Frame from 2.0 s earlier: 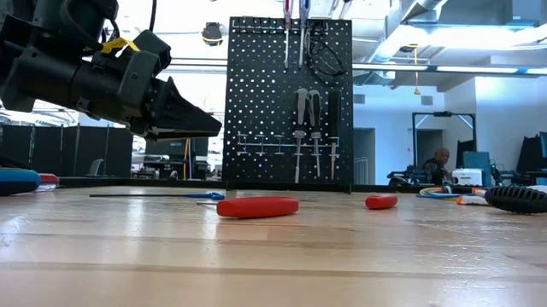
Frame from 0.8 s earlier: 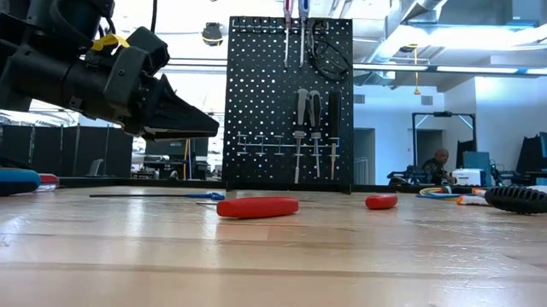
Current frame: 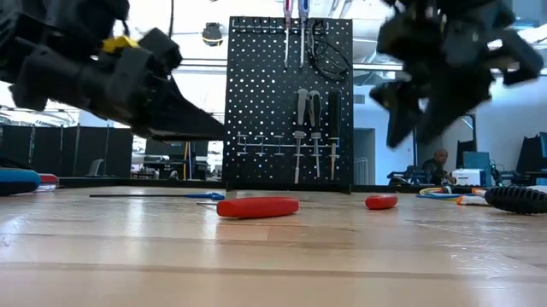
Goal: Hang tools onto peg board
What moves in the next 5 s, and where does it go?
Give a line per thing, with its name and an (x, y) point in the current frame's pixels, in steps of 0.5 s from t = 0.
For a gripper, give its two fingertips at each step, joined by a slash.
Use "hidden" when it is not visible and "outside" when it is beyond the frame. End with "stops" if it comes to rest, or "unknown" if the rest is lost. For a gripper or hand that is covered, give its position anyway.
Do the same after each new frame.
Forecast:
red T-handle hex key: (255, 206) (255, 206) (255, 206) (255, 206) (255, 206) (255, 206) (255, 207) (256, 204) (256, 177) (255, 150) (255, 127)
red T-handle hex key: (377, 202) (361, 201) (346, 200) (337, 199) (137, 176) (75, 183) (79, 189) stops
robot's left gripper: (224, 134)/(224, 131) (233, 155)/(234, 155) (233, 155)/(234, 155) (233, 155)/(234, 155) (273, 78)/(270, 87) (237, 104)/(229, 119) (229, 170)/(210, 178) (223, 225)/(222, 226) (236, 191)/(236, 191) (238, 134)/(238, 134) (238, 134)/(238, 134)
robot's right gripper: (415, 125)/(390, 131) (389, 211)/(368, 200) (362, 193)/(342, 182) (359, 219)/(348, 214) (298, 132)/(297, 138) (303, 134)/(302, 136) (353, 140)/(350, 142) (367, 134)/(363, 136) (351, 169)/(349, 170) (298, 138)/(298, 141) (281, 135)/(282, 142)

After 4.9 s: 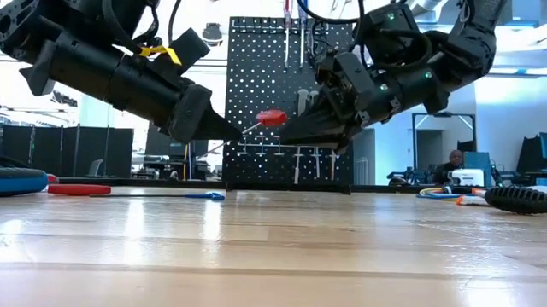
red T-handle hex key: (255, 127) (255, 124) (261, 125) (275, 116) (277, 112) (276, 107) (260, 92) (238, 78) (242, 91) (245, 104) (246, 117)
robot's left gripper: (238, 134)/(238, 134) (238, 133)/(238, 133) (240, 135)/(240, 135) (253, 75)/(258, 74) (284, 87)/(287, 85) (284, 89)/(284, 89) (259, 75)/(261, 75) (235, 61)/(237, 60) (239, 64)/(241, 63) (246, 88)/(248, 88) (242, 101)/(245, 101)
robot's right gripper: (281, 137)/(282, 142) (268, 108)/(272, 125) (265, 119)/(266, 122) (290, 112)/(289, 114) (287, 102)/(286, 104) (288, 105)/(287, 106) (340, 144)/(338, 142) (328, 133)/(328, 131) stops

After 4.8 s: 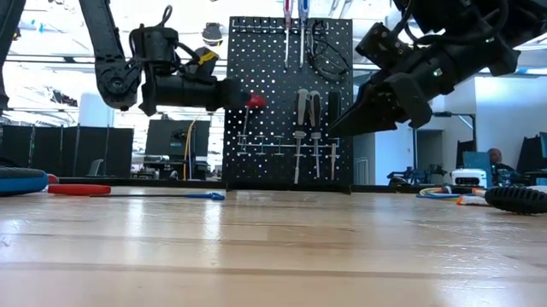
red T-handle hex key: (247, 112) (245, 125) (244, 138) stops
red T-handle hex key: (79, 190) (79, 190) (79, 190) (79, 190) (97, 190) (161, 191) (194, 191) (197, 191) (212, 160) (237, 116) (270, 104)
thin black tool with blue handle: (159, 196) (159, 196) (159, 196) (159, 196) (159, 196) (167, 196) (172, 196) stops
robot's left gripper: (244, 95)/(246, 96) (242, 115)/(247, 116) (223, 102)/(229, 107) (131, 124)/(123, 124) (73, 185)/(68, 190) (201, 118)/(203, 113) (185, 164)/(178, 168) (168, 203)/(167, 203) (203, 166)/(203, 166) (225, 130)/(225, 130) (259, 114)/(259, 114)
robot's right gripper: (330, 135)/(329, 132) (330, 134)/(329, 131) (330, 134)/(329, 132) (330, 134)/(329, 131) (324, 124)/(324, 122) (325, 126)/(325, 124) (325, 126)/(325, 124) (328, 130)/(327, 128) (330, 133)/(329, 131) (302, 83)/(305, 93) (274, 91)/(283, 104)

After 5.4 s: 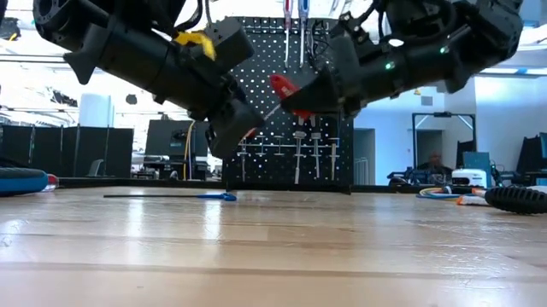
red T-handle hex key: (280, 106) (287, 105) (294, 104) (283, 96) (261, 84) (263, 90) (264, 99) (265, 109) (262, 126) (260, 141) (260, 141)
robot's left gripper: (259, 122)/(259, 122) (286, 61)/(295, 66) (297, 79)/(301, 83) (287, 74)/(288, 74) (250, 52)/(252, 52) (258, 71)/(260, 71) (261, 81)/(263, 81) (261, 90)/(263, 90) (255, 107)/(261, 108) (252, 90)/(258, 92) (157, 92)/(158, 91)
robot's right gripper: (281, 103)/(283, 106) (304, 106)/(305, 106) (299, 98)/(299, 99) (313, 121)/(314, 120) (325, 129)/(327, 125) stops

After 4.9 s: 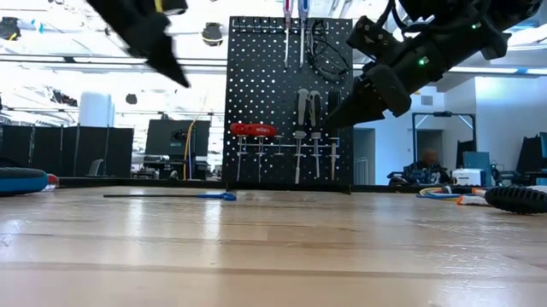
blue and black screwdriver: (21, 182) (21, 182) (21, 182) (18, 180) (82, 182) (193, 104) (218, 73) (242, 42) (245, 26) (243, 14) (240, 17)
robot's left gripper: (190, 84)/(191, 85) outside outside outside outside (143, 138)/(143, 138) (204, 90)/(204, 90) (231, 85)/(231, 85) (250, 46)/(250, 46) (245, 19)/(245, 19) (240, 31)/(240, 31)
robot's right gripper: (324, 127)/(326, 124) (319, 120)/(321, 118) (306, 97)/(308, 96) (330, 96)/(326, 97) (361, 90)/(351, 94) (381, 113)/(373, 116) (415, 129)/(406, 133) (422, 140)/(414, 144) (424, 138)/(416, 142) (424, 138)/(416, 142) (429, 138)/(420, 142)

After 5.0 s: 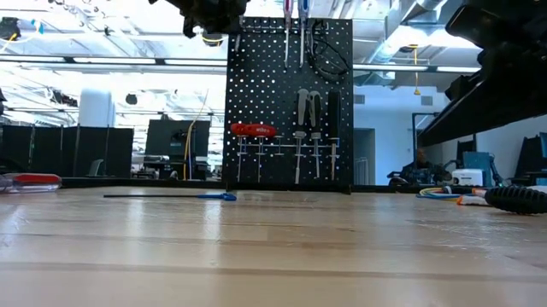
blue and black screwdriver: (240, 17) (244, 27) stops
red and clear screwdriver: (29, 182) (29, 182) (29, 182) (29, 182) (29, 182) (29, 182) (29, 182) (36, 183) (74, 183) (180, 104) (248, 51)
robot's left gripper: (240, 31)/(240, 31) (245, 56)/(245, 56) (240, 67)/(244, 67) (208, 72)/(216, 74) (146, 97)/(150, 97) (46, 150)/(46, 162) (39, 157)/(42, 168) (29, 177)/(33, 187) (103, 187)/(107, 190) (223, 88)/(227, 80) (263, 4)/outside
robot's right gripper: (429, 138)/(420, 142) (431, 138)/(421, 141) (434, 137)/(424, 141) (437, 137)/(426, 141) (430, 138)/(420, 141) (430, 137)/(420, 141) (428, 138)/(418, 141) (428, 138)/(419, 141) (429, 138)/(419, 141) (425, 136)/(416, 139) (359, 80)/(356, 89)

